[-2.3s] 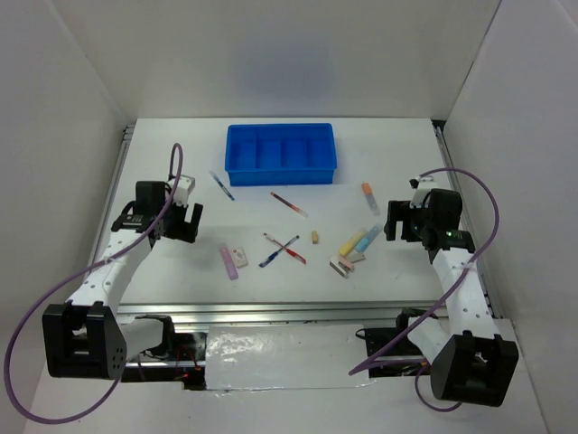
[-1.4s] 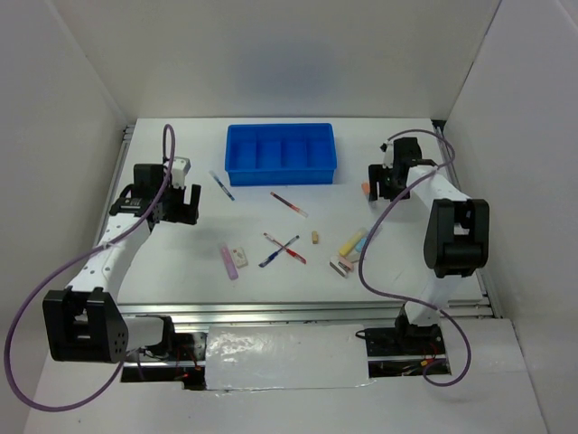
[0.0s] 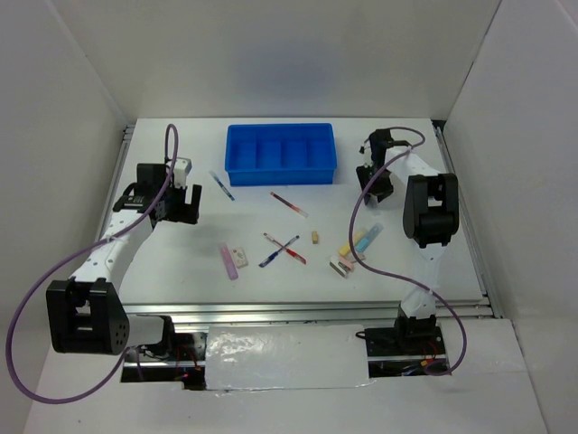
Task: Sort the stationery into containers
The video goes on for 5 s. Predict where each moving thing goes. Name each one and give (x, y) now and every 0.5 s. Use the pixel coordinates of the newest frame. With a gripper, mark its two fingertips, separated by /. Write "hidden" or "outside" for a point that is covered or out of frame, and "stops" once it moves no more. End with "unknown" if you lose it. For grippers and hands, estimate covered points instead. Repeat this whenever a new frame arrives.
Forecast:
orange highlighter: (370, 198) (352, 177) (330, 153) (314, 136) (315, 147) (321, 154) (326, 156) stops
pink highlighter: (228, 261) (228, 261) (228, 261) (228, 261) (228, 261) (228, 261) (228, 261) (231, 253) (237, 228) (243, 203) (257, 180)
robot's left gripper: (169, 210)/(197, 215) (169, 211)/(197, 216) (170, 209)/(198, 214) (171, 201)/(199, 204) (178, 200)/(204, 207) (204, 212)/(213, 238) (224, 236)/(215, 260) (231, 250)/(219, 266) (224, 254)/(219, 261) (226, 219)/(226, 227) (258, 177)/(262, 177)
robot's right gripper: (366, 203)/(378, 201) (370, 204)/(374, 203) (372, 171)/(376, 170) (312, 143)/(316, 142) (315, 153)/(319, 153) (305, 157)/(329, 156) (319, 135)/(343, 135) (338, 145)/(361, 148) (336, 150)/(359, 153) (332, 157)/(352, 160) (291, 148)/(307, 147)

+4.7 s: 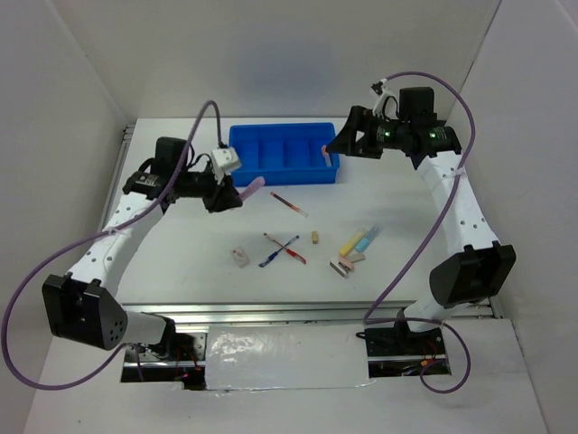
pink highlighter: (246, 193) (262, 173) (275, 160) (288, 153) (333, 121) (325, 141) (317, 152) stops
robot's left gripper: (240, 196)/(243, 203) (264, 172)/(267, 171) (275, 172)/(277, 169) (268, 176)/(276, 168) (212, 178)/(236, 169) (202, 191)/(227, 184) (198, 193)/(223, 185) (194, 182)/(220, 177) (207, 186)/(230, 191) (214, 187)/(234, 194) (214, 187)/(235, 195)
robot's right gripper: (326, 149)/(344, 152) (272, 159)/(287, 157) (264, 159)/(273, 161) (279, 151)/(282, 153) (327, 124)/(334, 125) (321, 136)/(327, 137) (310, 141)/(329, 142) (368, 140)/(384, 145) (385, 213)/(397, 202) (384, 230)/(384, 202) (379, 246)/(369, 222)

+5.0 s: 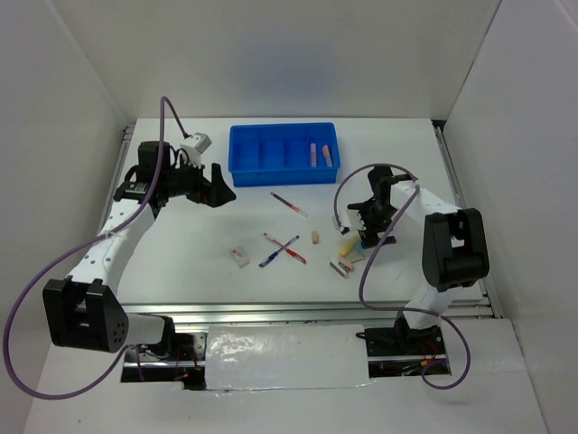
light blue highlighter: (368, 238) (368, 238) (368, 226) (339, 159) (310, 145) (315, 150) (320, 156) stops
yellow highlighter: (353, 241) (353, 241) (348, 237) (348, 237) (348, 237) (348, 237) (348, 237) (348, 237) (348, 237) (347, 237) (340, 229)
robot's right gripper: (379, 246)/(369, 222) (376, 244)/(371, 232) (380, 244)/(377, 238) (332, 149)/(336, 144) (308, 148)/(314, 148) (317, 147)/(323, 147) (313, 148)/(328, 147) (347, 179)/(354, 165) (355, 238)/(352, 222) (350, 239)/(346, 226) (345, 237)/(343, 231)

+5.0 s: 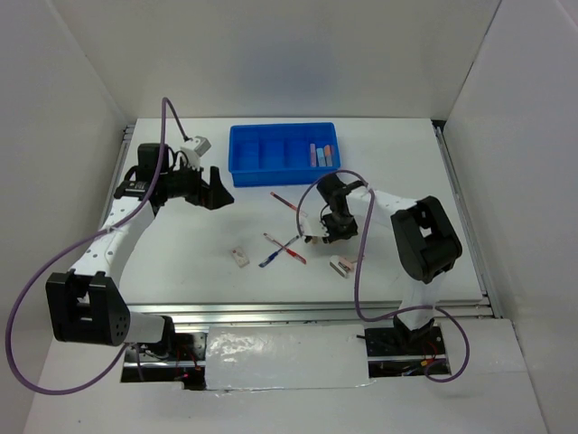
yellow highlighter: (341, 236) (321, 118) (324, 133) (323, 145) (315, 155) stops
red pen: (284, 249) (284, 249) (284, 249) (284, 249) (284, 249) (284, 249) (284, 226) (284, 180) (284, 134) (284, 134) (288, 140)
robot's left gripper: (214, 191)/(233, 199) (209, 188)/(231, 194) (205, 184)/(228, 188) (206, 185)/(228, 191) (228, 204)/(239, 222) (260, 225)/(256, 241) (277, 234)/(268, 248) (273, 241)/(273, 241) (281, 160)/(282, 161) (282, 148)/(283, 148) (296, 155)/(297, 155)
robot's right gripper: (347, 237)/(345, 232) (316, 131)/(320, 126) (320, 136)/(325, 136) (320, 144)/(325, 144) (311, 149)/(330, 150) (355, 127)/(372, 133) (375, 152)/(390, 160) (379, 155)/(394, 164) (378, 161)/(392, 168) (378, 166)/(392, 172) (375, 173)/(389, 180)

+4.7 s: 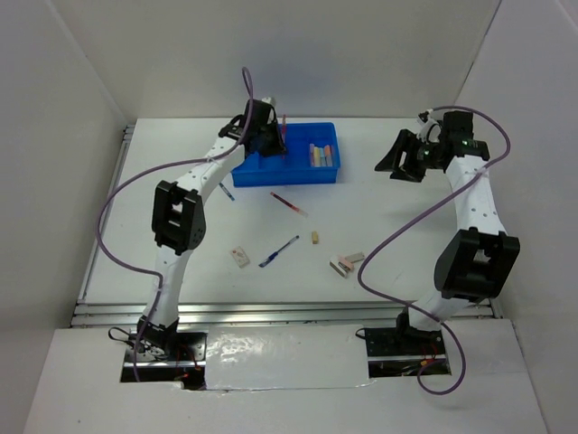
red pen: (284, 137) (290, 142) (295, 148) (291, 151) stops
dark blue pen: (279, 251) (279, 251) (279, 251) (279, 251) (279, 251) (279, 251) (279, 251) (275, 248) (289, 159) (296, 124) (293, 139)
robot's left gripper: (285, 152)/(287, 152) (296, 160)/(298, 160) (293, 160)/(303, 158) (281, 134)/(293, 131) (200, 133)/(216, 135) (202, 176)/(214, 180) (199, 178)/(210, 181) (192, 177)/(203, 179) (191, 172)/(202, 173) (191, 173)/(202, 174) (182, 182)/(195, 180)
robot's right gripper: (377, 168)/(390, 175) (375, 173)/(388, 180) (372, 173)/(385, 180) (349, 179)/(364, 179) (294, 230)/(301, 217) (287, 255)/(284, 240) (287, 252)/(283, 244) (284, 248)/(284, 247) (278, 147)/(279, 146) (294, 135)/(294, 134) (292, 144)/(292, 144)

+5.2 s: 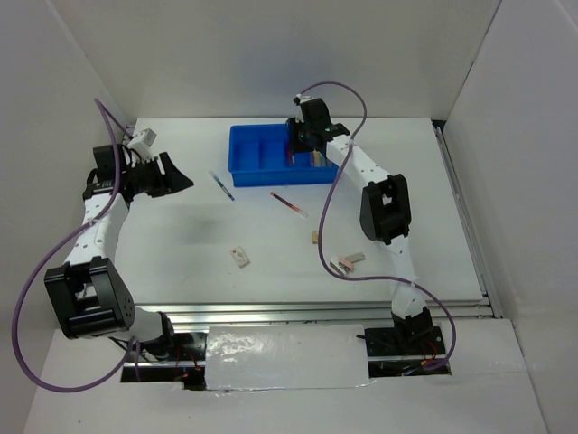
teal pen with clear cap: (222, 185) (222, 185) (222, 185) (221, 186) (214, 194) (205, 203) (217, 176) (224, 175) (236, 169) (270, 154) (286, 150)
robot's left gripper: (179, 185)/(193, 182) (184, 169)/(197, 163) (208, 171)/(218, 167) (206, 177)/(216, 172) (208, 179)/(212, 177) (193, 199)/(196, 197) (214, 153)/(217, 152) (218, 156)/(221, 154) (222, 155)/(225, 152) (197, 152)/(219, 137) (193, 155)/(218, 145)
robot's right gripper: (288, 148)/(294, 148) (283, 145)/(299, 143) (316, 121)/(331, 121) (315, 138)/(328, 139) (315, 137)/(327, 138) (302, 154)/(311, 152) (250, 191)/(261, 188) (229, 191)/(241, 190) (227, 190)/(228, 190) (257, 179)/(258, 179) (299, 132)/(300, 132)

